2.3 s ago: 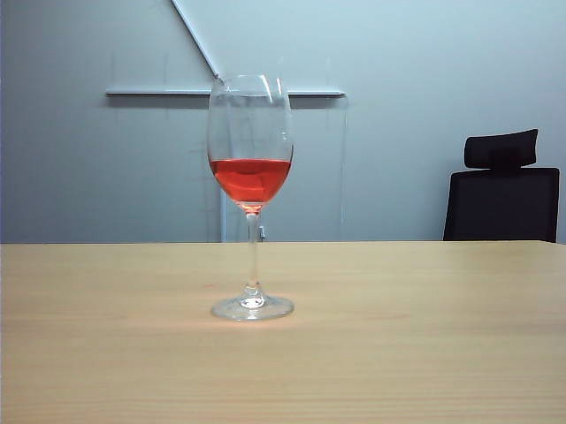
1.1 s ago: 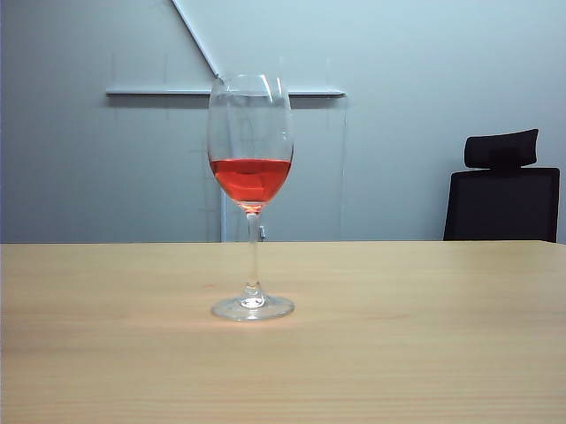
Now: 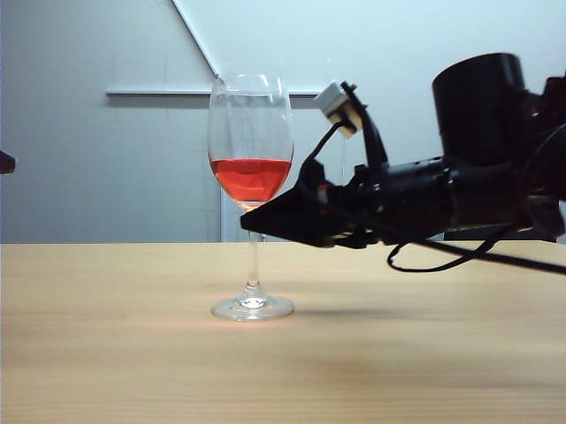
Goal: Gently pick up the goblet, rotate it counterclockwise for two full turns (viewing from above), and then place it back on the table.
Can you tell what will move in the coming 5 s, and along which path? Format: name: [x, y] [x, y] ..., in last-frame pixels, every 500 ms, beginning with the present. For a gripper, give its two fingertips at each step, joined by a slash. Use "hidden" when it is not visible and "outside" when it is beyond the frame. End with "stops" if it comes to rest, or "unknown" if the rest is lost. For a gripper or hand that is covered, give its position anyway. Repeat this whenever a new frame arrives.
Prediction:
goblet with red liquid: [251, 193] [246, 193] [241, 193] [240, 190] [241, 185] [245, 175] [242, 151] [224, 167] [227, 145] [268, 104] [296, 134]
robot's left gripper: [14, 167]/[14, 167] [14, 167]/[14, 167] [14, 167]/[14, 167] [14, 167]/[14, 167] [13, 168]/[13, 168] [11, 157]/[11, 157] [7, 136]/[7, 136] [7, 136]/[7, 136] [5, 130]/[5, 130] stops
robot's right gripper: [245, 222]/[281, 227] [211, 230]/[247, 232] [215, 229]/[235, 230] [219, 222]/[229, 223] [221, 221]/[225, 222] [225, 198]/[229, 202] [225, 167]/[229, 169] [221, 201]/[225, 201] [210, 191]/[215, 191] [246, 139]/[251, 141] [284, 141]/[288, 145]

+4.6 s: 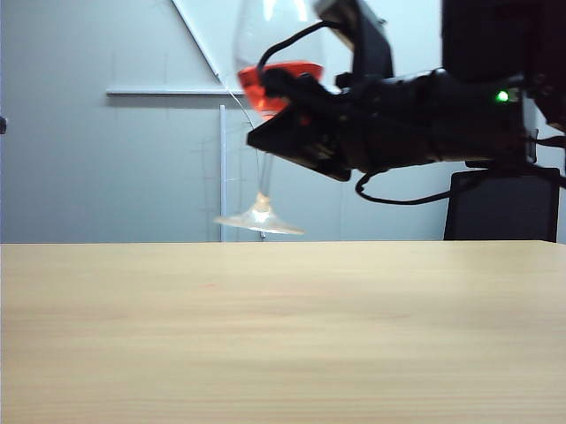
goblet with red liquid: [274, 99] [298, 138] [292, 158] [265, 170] [232, 138] [239, 100] [270, 115] [268, 150] [253, 176] [253, 182] [253, 189]
robot's left gripper: [5, 128]/[5, 128] [5, 128]/[5, 128] [5, 127]/[5, 127] [1, 114]/[1, 114] [1, 114]/[1, 114] [1, 114]/[1, 114] [1, 114]/[1, 114] outside outside stops
robot's right gripper: [253, 138]/[258, 141] [284, 146]/[288, 150] [268, 184]/[273, 187] [254, 203]/[259, 205] [221, 182]/[226, 182] [223, 149]/[229, 150] [268, 136]/[272, 138] [248, 189]/[252, 190] [235, 216]/[240, 217] [235, 220]/[239, 220] [234, 225]/[241, 225]

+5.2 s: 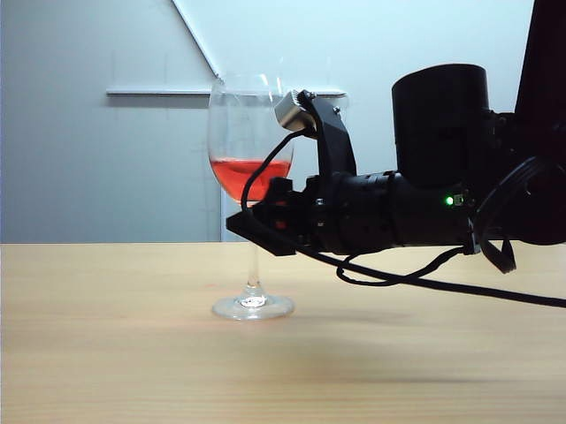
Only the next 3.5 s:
robot's right gripper: [229, 224]/[245, 225] [222, 239]/[261, 238] [303, 235]/[358, 233] [401, 109]/[402, 109] [408, 104]/[409, 104] [488, 111]/[489, 111] outside outside

